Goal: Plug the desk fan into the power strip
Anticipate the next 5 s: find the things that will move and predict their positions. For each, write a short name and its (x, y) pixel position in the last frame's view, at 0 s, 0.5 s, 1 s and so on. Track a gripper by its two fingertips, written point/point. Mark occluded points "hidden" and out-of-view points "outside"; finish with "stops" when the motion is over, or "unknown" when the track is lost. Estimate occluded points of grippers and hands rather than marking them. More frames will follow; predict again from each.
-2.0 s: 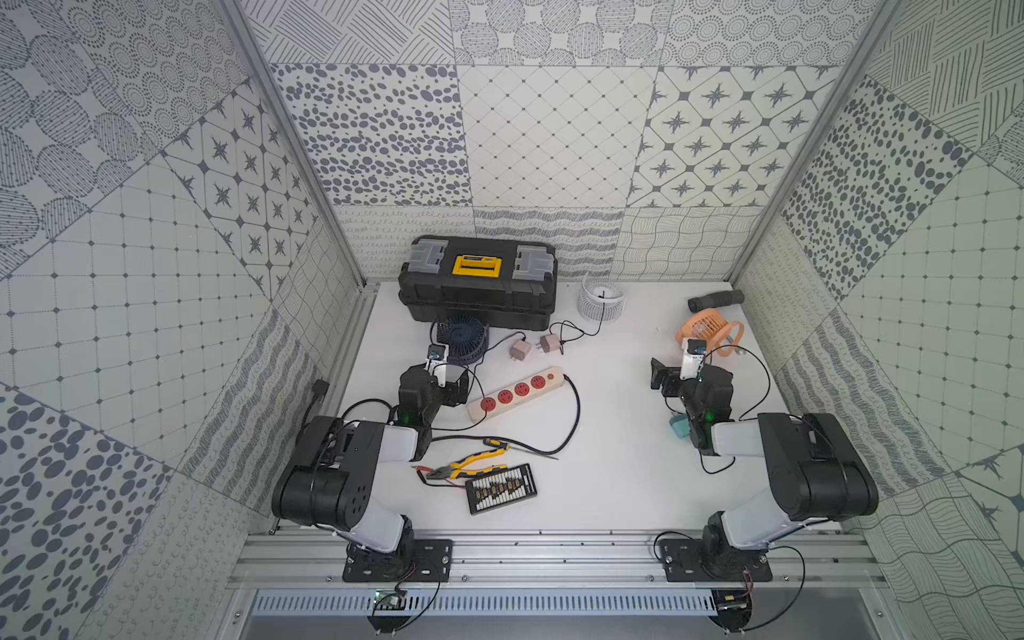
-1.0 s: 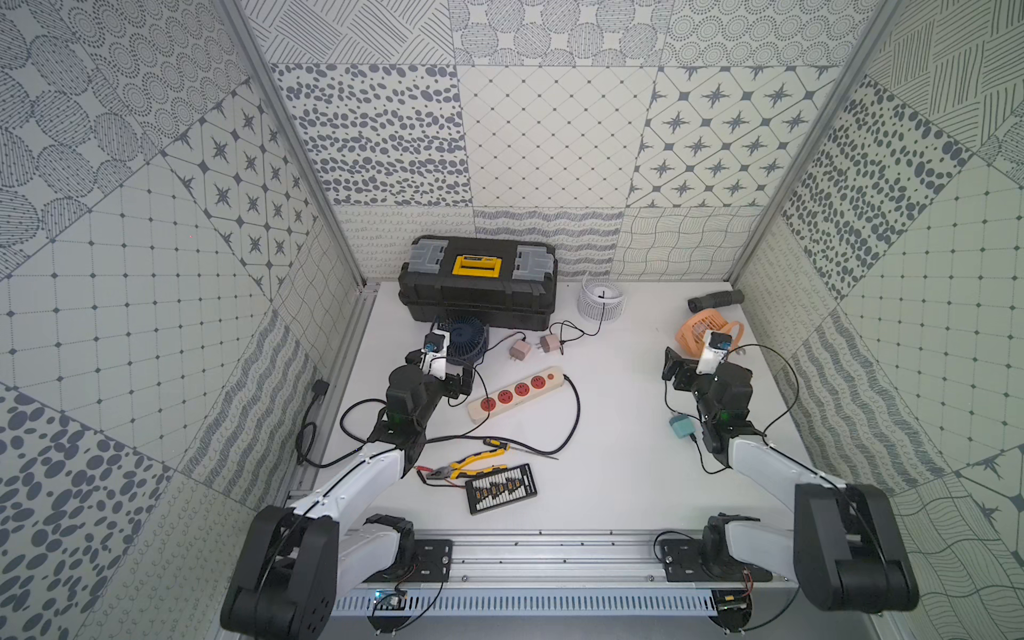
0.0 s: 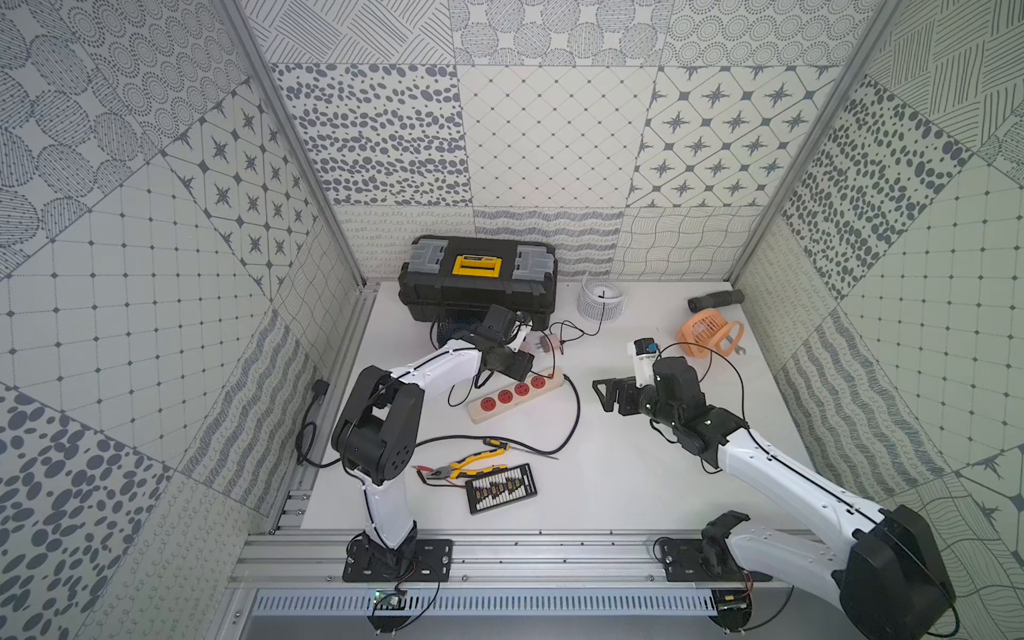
pink plug adapter: (520, 349) (520, 349) (520, 349) (520, 350) (519, 357) (533, 383) (565, 426) (571, 422) (574, 416) (552, 406) (540, 389)
robot's left gripper: (508, 359)/(531, 367) (511, 354)/(531, 361) (507, 355)/(528, 361) (514, 354)/(530, 359) (506, 361)/(519, 366) (522, 383)/(534, 395) (557, 415)/(566, 433) (559, 417)/(568, 435) (542, 405)/(563, 434) (480, 401)/(509, 408) (461, 414)/(485, 406)
robot's right gripper: (594, 384)/(625, 381) (599, 384)/(630, 382) (600, 386)/(631, 385) (600, 388)/(631, 388) (602, 389)/(632, 390) (586, 383)/(607, 388) (562, 415)/(579, 416) (559, 421)/(566, 420) (570, 414)/(579, 411) (554, 406)/(562, 400) (516, 384)/(522, 375)

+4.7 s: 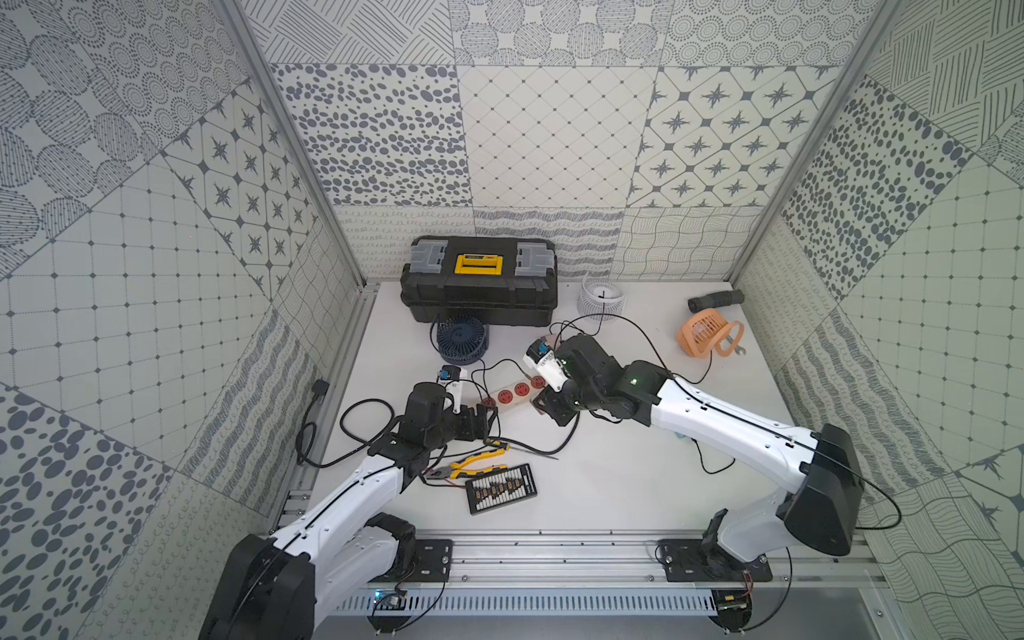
pink plug adapter: (544, 403) (538, 382) (534, 369) (535, 369) (543, 381) (538, 377) (526, 371) (517, 368) (500, 364) (487, 364) (484, 363)
robot's left gripper: (468, 409)/(496, 409) (463, 413)/(485, 404) (464, 405)/(483, 396) (477, 412)/(489, 406) (486, 395)/(496, 392) (475, 412)/(492, 405) (483, 423)/(500, 412) (480, 396)/(495, 387) (466, 381)/(478, 374) (469, 370)/(478, 366) (470, 373)/(478, 368)
robot's right gripper: (536, 403)/(544, 395) (517, 373)/(523, 365) (529, 366)/(534, 359) (526, 369)/(532, 362) (535, 383)/(541, 377) (526, 375)/(531, 368) (521, 370)/(526, 363) (510, 370)/(513, 362) (496, 366)/(499, 358) (486, 372)/(487, 364) (487, 370)/(488, 362)

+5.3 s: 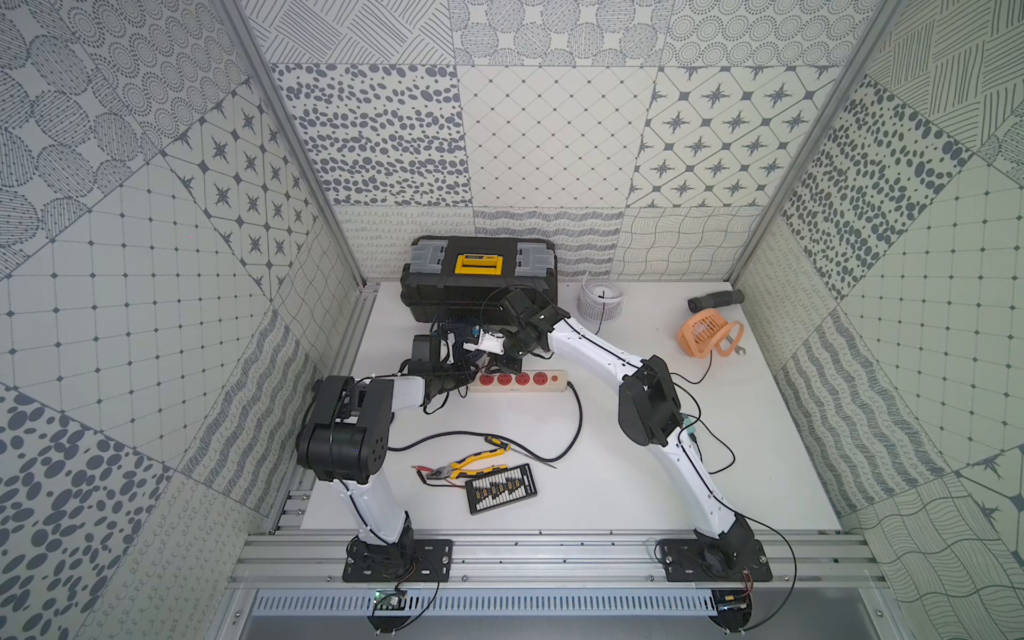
cream power strip with red sockets: (518, 381) (520, 381) (526, 382) (526, 381) (526, 381) (527, 381) (531, 386) (543, 408) stops
pink plug adapter: (483, 363) (486, 365) (496, 371) (497, 373) (498, 372) (498, 371) (501, 377) (512, 398) stops
robot's left gripper: (471, 372)/(479, 368) (477, 370)/(481, 367) (484, 372)/(488, 370) (478, 381)/(483, 378) (478, 387)/(485, 382) (478, 380)/(487, 374) (480, 386)/(488, 381) (491, 401)/(498, 397) (493, 416)/(500, 412) stops
robot's right gripper: (487, 370)/(489, 362) (490, 375)/(490, 366) (497, 376)/(496, 366) (496, 378)/(495, 369) (496, 378)/(495, 369) (496, 376)/(496, 367) (497, 383)/(497, 374) (511, 411)/(512, 401) (515, 412)/(515, 402) stops

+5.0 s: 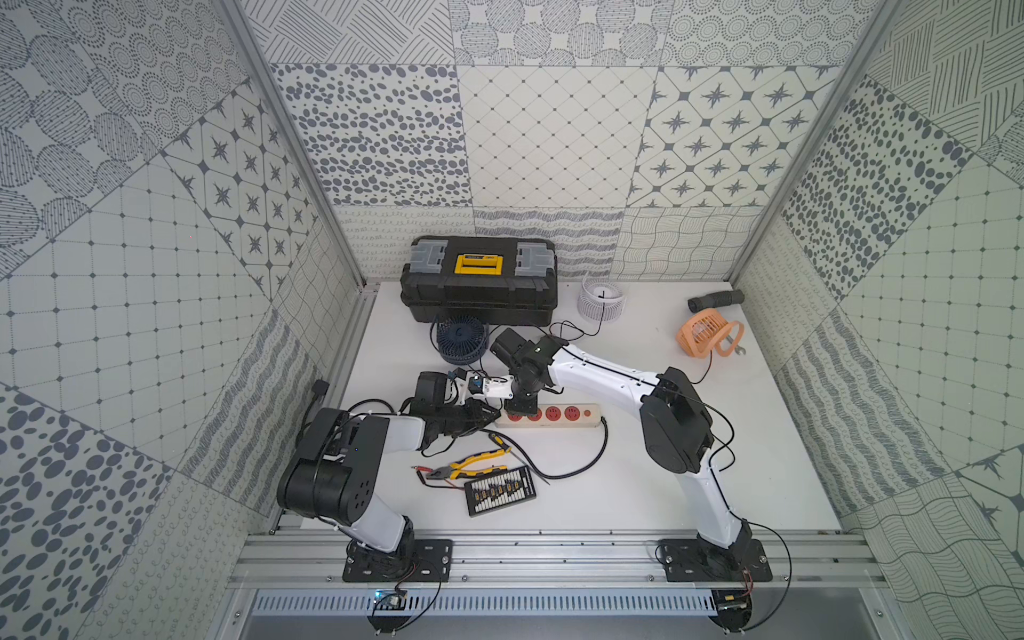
pink plug adapter: hidden hidden (549, 342) (549, 342) (549, 342) (549, 342) (549, 342) (551, 342) (547, 343) (549, 358) (579, 382)
robot's left gripper: (495, 418)/(500, 414) (494, 419)/(501, 415) (486, 423)/(498, 417) (474, 399)/(496, 400) (525, 353)/(551, 370) (548, 326)/(565, 347) (543, 327)/(556, 344) (544, 335)/(551, 349) (537, 339)/(543, 350) (540, 354)/(548, 369) (563, 374)/(572, 392)
robot's right gripper: (517, 416)/(517, 407) (514, 412)/(515, 402) (513, 422)/(523, 391) (552, 407)/(577, 382) (593, 388)/(620, 379) (593, 401)/(617, 392) (588, 399)/(608, 391) (586, 397)/(606, 391) (588, 395)/(609, 391) (589, 377)/(603, 385) (579, 377)/(585, 385)

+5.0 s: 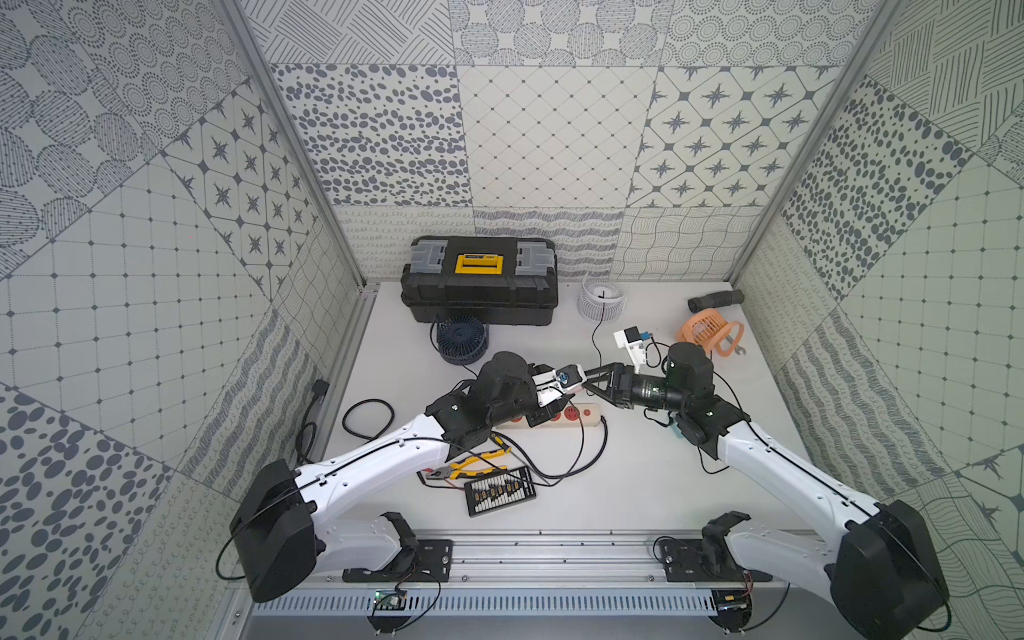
pink plug adapter: (581, 384) (586, 389) (586, 389) (574, 394) (561, 387) (546, 395) (544, 399) (540, 397) (538, 399) stops
robot's left gripper: (564, 375)/(573, 393) (564, 382)/(573, 401) (565, 382)/(573, 400) (555, 374)/(573, 404) (494, 388)/(518, 398) (480, 421)/(500, 419) (486, 421)/(502, 417) (489, 416)/(503, 413) stops
robot's right gripper: (577, 377)/(583, 384) (572, 386)/(576, 388) (570, 391)/(573, 392) (572, 394)/(575, 392) (564, 390)/(568, 381) (545, 406)/(547, 396) (540, 409)/(541, 399) (536, 408)/(536, 398) (536, 408)/(537, 398) (539, 410)/(538, 400) (541, 415)/(540, 405)

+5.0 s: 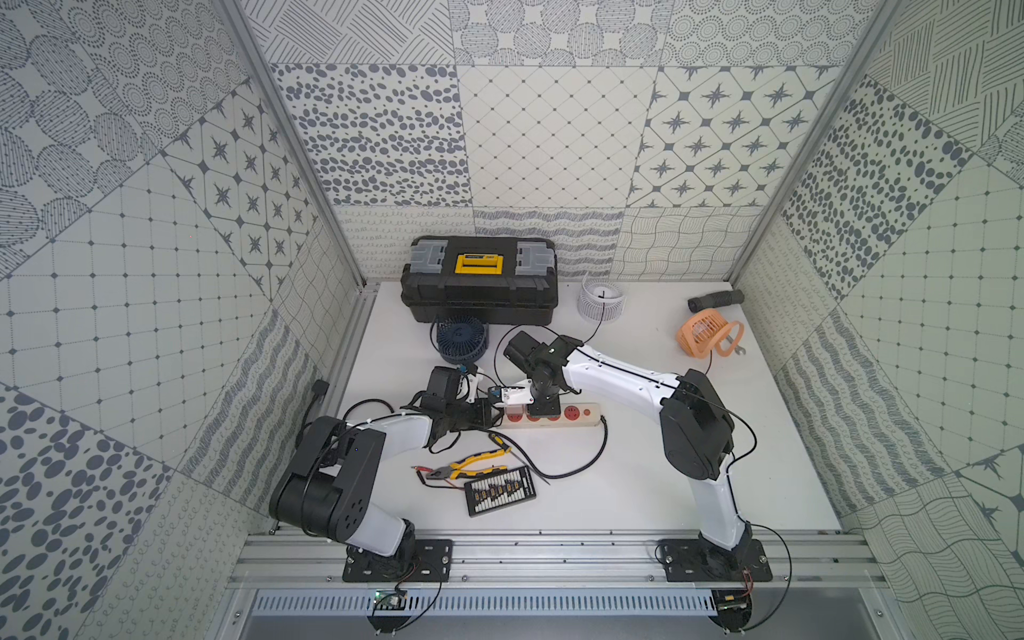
robot's left gripper: (491, 414)/(503, 412) (491, 415)/(503, 412) (491, 415)/(502, 413) (489, 412)/(502, 410) (478, 402)/(495, 402) (490, 402)/(506, 407) (496, 405)/(513, 411) (502, 404)/(517, 411) (513, 390)/(528, 398) (518, 385)/(533, 393) (509, 383)/(527, 391)
robot's right gripper: (541, 415)/(540, 404) (540, 415)/(540, 405) (536, 416)/(537, 399) (550, 411)/(556, 376) (571, 380)/(600, 368) (572, 371)/(594, 374) (559, 371)/(577, 370) (573, 359)/(573, 359) (589, 339)/(590, 339) (549, 342)/(550, 342) (544, 351)/(575, 346)

